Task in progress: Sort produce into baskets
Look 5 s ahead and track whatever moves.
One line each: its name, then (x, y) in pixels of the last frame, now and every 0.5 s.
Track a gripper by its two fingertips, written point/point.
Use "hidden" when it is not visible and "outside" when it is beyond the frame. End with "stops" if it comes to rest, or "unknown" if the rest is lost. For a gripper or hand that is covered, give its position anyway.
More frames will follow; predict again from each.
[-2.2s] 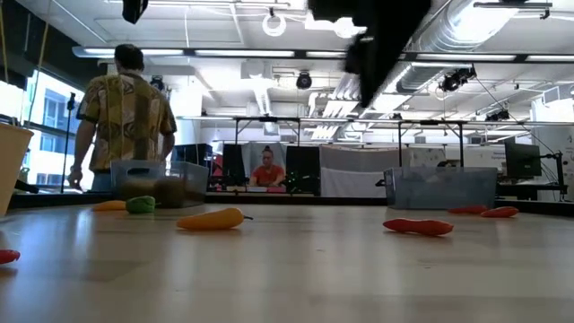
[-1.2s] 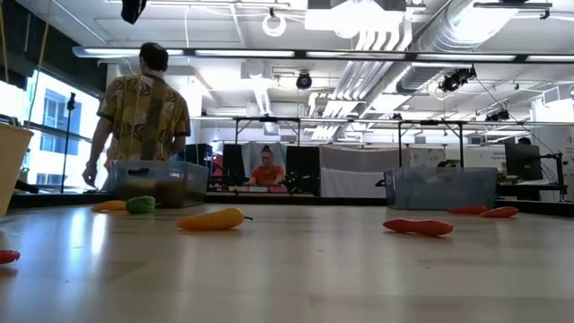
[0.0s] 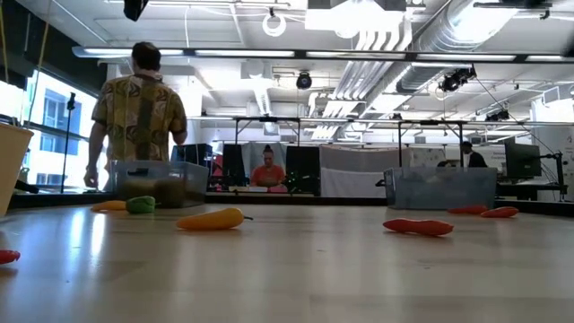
green bell pepper: (141, 205) (141, 205) (141, 205) (141, 205) (141, 205) (141, 205) (141, 205) (141, 205) (138, 205) (136, 205) (138, 140)
robot's left gripper: outside outside outside outside outside (191, 8)/(192, 7) (144, 139)/(159, 138) (147, 186)/(163, 189) (145, 199)/(165, 197) (141, 211)/(154, 212) (157, 153)/(158, 152)
robot's right gripper: outside (294, 50)/(294, 52) (26, 65)/(28, 66) outside (36, 28)/(76, 62) (337, 117)/(335, 134) (363, 18)/(370, 43) (360, 31)/(368, 55) stops

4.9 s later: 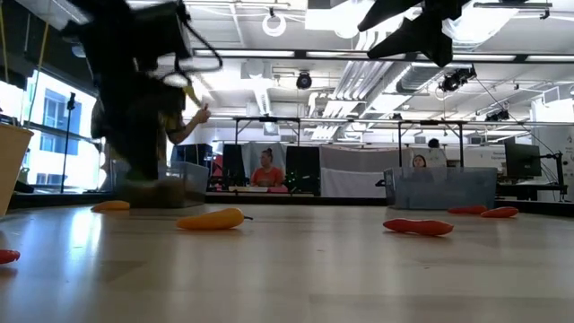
robot's left gripper: (150, 181)/(151, 180) (3, 39)/(0, 33) outside outside (181, 27)/(186, 8) (188, 27)/(194, 8) (188, 27)/(194, 8) (187, 27)/(194, 8) outside outside outside
robot's right gripper: (359, 31)/(368, 56) (365, 42)/(374, 64) (365, 40)/(374, 63) outside/(383, 19) outside outside outside outside outside (193, 20)/(196, 25) outside

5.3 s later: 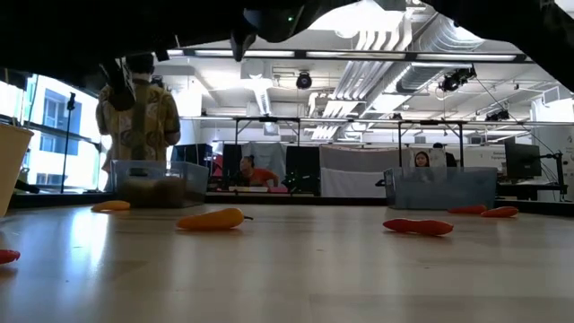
red chili pepper: (419, 227) (419, 227) (419, 227) (419, 227) (419, 227) (467, 226) (485, 225) (485, 225) (485, 225) (485, 225) (411, 96)
robot's left gripper: outside outside outside (172, 93)/(180, 73) (193, 129)/(201, 118) (193, 132)/(197, 123) (193, 132)/(197, 123) (193, 132)/(197, 122) (194, 131)/(200, 123) (198, 128)/(206, 117) (223, 95)/(227, 76)
robot's right gripper: outside (28, 71)/(66, 102) (234, 129)/(233, 143) (334, 183)/(328, 192) (407, 181)/(408, 189) (413, 234)/(418, 233) (393, 168)/(400, 171) (491, 154)/(492, 167) (481, 209)/(474, 214) (477, 228)/(476, 230) (404, 98)/(404, 98)

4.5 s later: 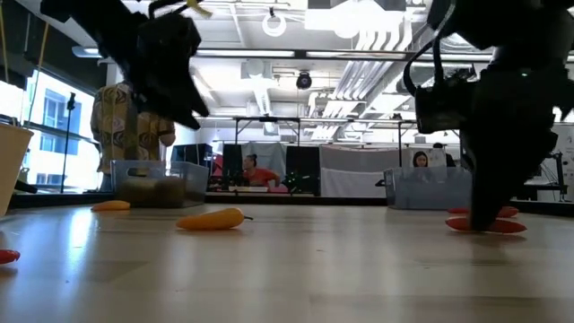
red chili pepper: (485, 225) (411, 96) (429, 145) hidden hidden hidden hidden hidden hidden hidden hidden
orange pepper: (213, 220) (213, 220) (213, 220) (213, 220) (213, 220) (213, 220) (213, 220) (233, 216) (396, 159) (448, 133) hidden
robot's left gripper: (198, 128)/(206, 117) (223, 95)/(227, 76) (248, 71)/(255, 53) (234, 99)/(242, 85) (216, 104)/(221, 95) (209, 111)/(214, 103) (209, 111)/(214, 103) (206, 111)/(212, 103) (201, 110)/(207, 103) (217, 100)/(229, 89) (219, 99)/(231, 87)
robot's right gripper: (477, 228)/(476, 230) (404, 98)/(404, 98) (420, 148)/(426, 149) (381, 118)/(392, 131) (330, 67)/(327, 87) (249, 137)/(248, 148) (235, 220)/(225, 217) (247, 220)/(247, 220) (422, 161)/(422, 161) (443, 133)/(443, 133) (422, 152)/(433, 156)

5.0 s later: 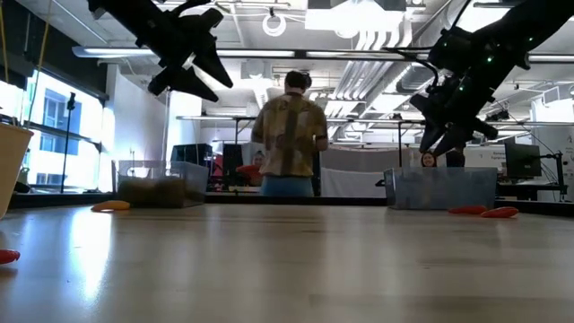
red chili pepper: (500, 213) (500, 213) (500, 213) (500, 213) (474, 196) (444, 153) hidden hidden hidden hidden hidden
robot's left gripper: (219, 99)/(231, 87) (215, 103)/(226, 94) (214, 104)/(223, 96) (215, 104)/(223, 96) (214, 105)/(221, 98) (212, 106)/(220, 99) (211, 107)/(221, 98) (180, 108)/(189, 99) (100, 150)/(105, 150) (99, 196)/(100, 196) (111, 204)/(111, 204)
robot's right gripper: (422, 152)/(433, 156) (440, 132)/(463, 142) (480, 179)/(510, 188) (488, 206)/(521, 212) (497, 217)/(501, 218) (412, 120)/(412, 121) (427, 143)/(440, 144) (348, 100)/(364, 117) (319, 109)/(336, 129) (322, 101)/(338, 121) (322, 100)/(337, 120)

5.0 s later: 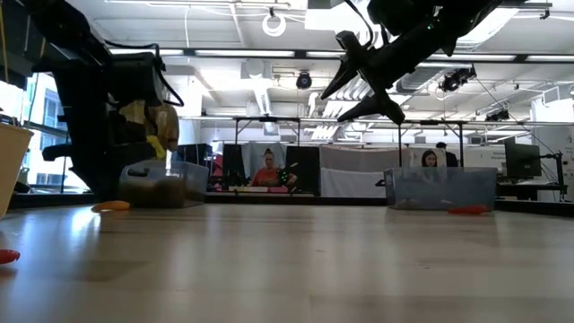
orange pepper: (111, 206) (178, 207) (258, 211) (274, 212) (274, 212) (289, 208) (351, 146) (419, 140) hidden hidden hidden
robot's left gripper: (111, 204)/(111, 204) (171, 202)/(171, 202) (244, 147)/(244, 147) (190, 67)/(190, 67) (190, 74)/(190, 74) (195, 73)/(195, 73) (194, 74)/(194, 74) (195, 77)/(195, 77) stops
robot's right gripper: (322, 100)/(337, 120) (323, 86)/(336, 108) (332, 59)/(341, 85) (314, 147)/(310, 156) (284, 207)/(275, 203) (291, 212)/(291, 212) (367, 150)/(367, 150) (427, 141)/(427, 141) (427, 150)/(444, 156) (371, 67)/(378, 91) (366, 45)/(341, 88)

